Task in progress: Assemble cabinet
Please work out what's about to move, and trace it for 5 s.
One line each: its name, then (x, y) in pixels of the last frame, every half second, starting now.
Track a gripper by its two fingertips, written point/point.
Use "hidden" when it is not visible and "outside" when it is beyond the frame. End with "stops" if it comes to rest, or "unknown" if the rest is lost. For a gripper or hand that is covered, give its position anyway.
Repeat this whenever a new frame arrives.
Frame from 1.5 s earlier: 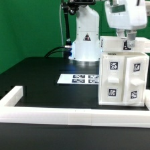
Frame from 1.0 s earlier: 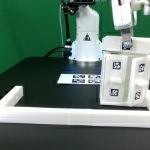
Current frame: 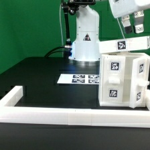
gripper: (129, 33)/(138, 32) (125, 33)/(145, 31) (122, 35)/(148, 32) (122, 32)/(147, 30) (123, 33)/(142, 31) (123, 39)/(135, 35) (121, 40)/(133, 37) (121, 41)/(133, 38) (121, 42)/(133, 39) (121, 42)/(133, 39) (120, 45)/(132, 41)

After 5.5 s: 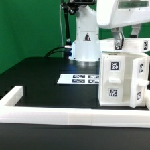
white cabinet door with handle: (139, 82) (138, 81) (138, 81) (140, 82) (143, 82) (146, 83) (147, 83) stops
gripper: (120, 45)/(132, 42) (114, 45)/(134, 43) (114, 44)/(136, 43) (115, 44)/(134, 44) (118, 44)/(131, 45) (123, 44)/(127, 45) (121, 42)/(129, 43) (120, 35)/(137, 35) (116, 36)/(142, 34) (116, 38)/(141, 34) (123, 37)/(140, 34)

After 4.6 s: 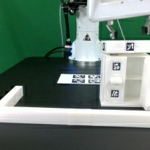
gripper: (117, 38)/(142, 34) (123, 37)/(139, 34) (130, 38)/(132, 36) (134, 43)/(127, 40) (132, 43)/(125, 39) (129, 49)/(123, 44) (126, 49)/(126, 45) (119, 48)/(132, 45) (118, 47)/(137, 46) (117, 48)/(139, 47) (118, 48)/(136, 49)

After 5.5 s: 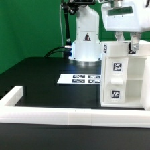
gripper: (123, 48)/(133, 50) (126, 48)/(129, 50) (128, 43)/(134, 46) (125, 39)/(140, 40) (121, 36)/(147, 35) (120, 38)/(146, 35) (123, 38)/(142, 35) (126, 41)/(133, 38) (126, 46)/(131, 42) (125, 45)/(131, 41) (125, 46)/(133, 42)

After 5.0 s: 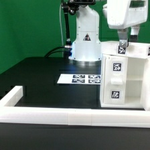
white cabinet top: (127, 49) (127, 50) (127, 50) (128, 50) (129, 49) (125, 49) (125, 49) (127, 50) (128, 50) (131, 51) (131, 51)
white cabinet body: (126, 81) (126, 81) (126, 81) (126, 81) (126, 80) (126, 81) (124, 81) (126, 82) (129, 83) (131, 83) (131, 83)
white cabinet door with handle: (148, 84) (148, 84) (148, 84) (147, 84) (147, 84) (147, 85) (139, 86) (129, 88) (118, 89) (120, 89) (120, 89)
gripper: (125, 46)/(133, 42) (125, 45)/(134, 40) (125, 50)/(136, 45) (123, 50)/(134, 46) (118, 49)/(139, 47) (115, 49)/(138, 47) (114, 48)/(131, 47) (119, 48)/(128, 48) (126, 48)/(124, 49) (128, 45)/(130, 47) (128, 38)/(144, 37)

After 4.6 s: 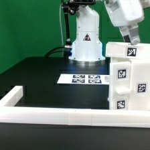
white cabinet body: (131, 83) (131, 83) (131, 83) (131, 83) (131, 83) (131, 83) (131, 83) (131, 83) (130, 83) (126, 84) (126, 85)
white cabinet door with handle: (120, 89) (120, 89) (120, 89) (120, 89) (120, 89) (120, 89) (120, 89) (120, 89) (118, 89) (110, 89) (109, 90)
gripper: (128, 43)/(133, 44) (128, 39)/(144, 37) (124, 36)/(149, 33) (123, 39)/outside (125, 38)/(144, 34) (128, 39)/(138, 35) (136, 45)/(136, 42) (134, 49)/(134, 45) (131, 52)/(133, 47) (123, 52)/(133, 48) (122, 52)/(142, 49)

